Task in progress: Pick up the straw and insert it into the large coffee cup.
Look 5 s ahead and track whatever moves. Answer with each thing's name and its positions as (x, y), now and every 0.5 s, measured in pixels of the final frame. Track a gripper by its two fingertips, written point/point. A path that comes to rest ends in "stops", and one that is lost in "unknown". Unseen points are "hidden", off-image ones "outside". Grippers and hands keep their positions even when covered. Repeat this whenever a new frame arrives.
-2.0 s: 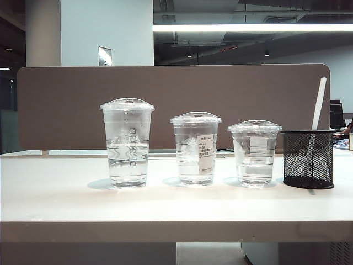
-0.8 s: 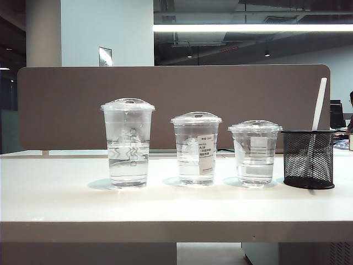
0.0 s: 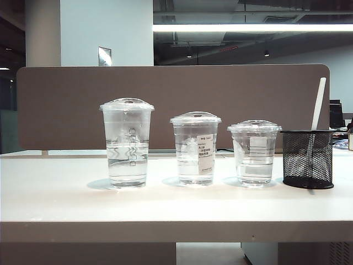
white straw: (314, 129) (314, 129) (314, 129) (311, 126) (298, 112) (229, 46) (175, 26) (143, 53) (137, 71) (128, 125) (128, 127)
black mesh pen holder: (308, 159) (308, 159) (308, 159) (306, 159) (297, 157) stops
black robot gripper: outside outside (333, 92)/(344, 92) (310, 97)/(326, 99) (310, 80)/(317, 81) outside outside (149, 3)/(155, 2) (139, 18)/(148, 18) (121, 57)/(137, 62) outside

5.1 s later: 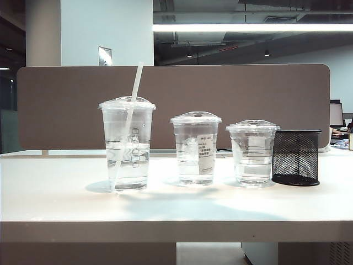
black robot gripper: outside outside outside outside outside (322, 128)/(323, 134) (322, 128)/(323, 134) (322, 127)/(323, 133) (322, 126)/(323, 132) (324, 125)/(325, 131) (333, 116)/(335, 123)

